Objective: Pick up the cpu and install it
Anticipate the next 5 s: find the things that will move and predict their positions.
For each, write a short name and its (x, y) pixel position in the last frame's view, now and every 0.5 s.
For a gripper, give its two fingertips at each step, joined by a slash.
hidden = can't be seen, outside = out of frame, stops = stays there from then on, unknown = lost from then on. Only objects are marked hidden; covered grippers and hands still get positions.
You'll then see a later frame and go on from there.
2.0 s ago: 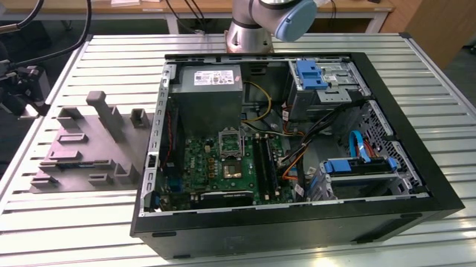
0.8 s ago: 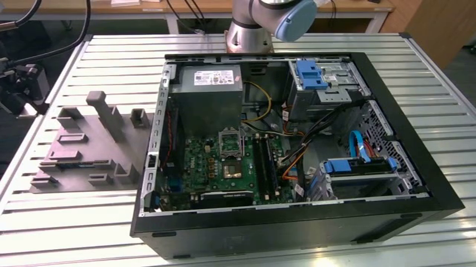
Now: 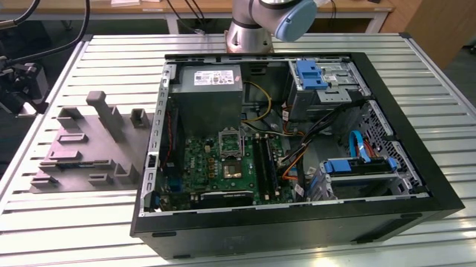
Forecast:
gripper: (45, 118)/(24, 118) (44, 117)/(24, 118) (44, 116)/(23, 117) (43, 116)/(22, 116) (43, 116)/(22, 116) (42, 115)/(21, 115) (42, 114)/(21, 115) (41, 113)/(20, 114) (39, 111)/(18, 112) (37, 109)/(15, 110) (35, 107)/(13, 108)

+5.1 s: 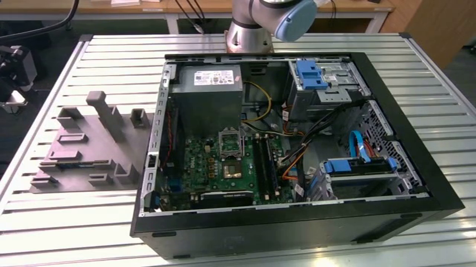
gripper: (34, 107)/(12, 107) (32, 104)/(10, 105) (30, 102)/(7, 102) (28, 100)/(5, 100) (26, 98)/(4, 99) (25, 97)/(2, 97) (24, 96)/(1, 96) (22, 94)/outside (20, 92)/outside (17, 90)/outside (15, 87)/outside

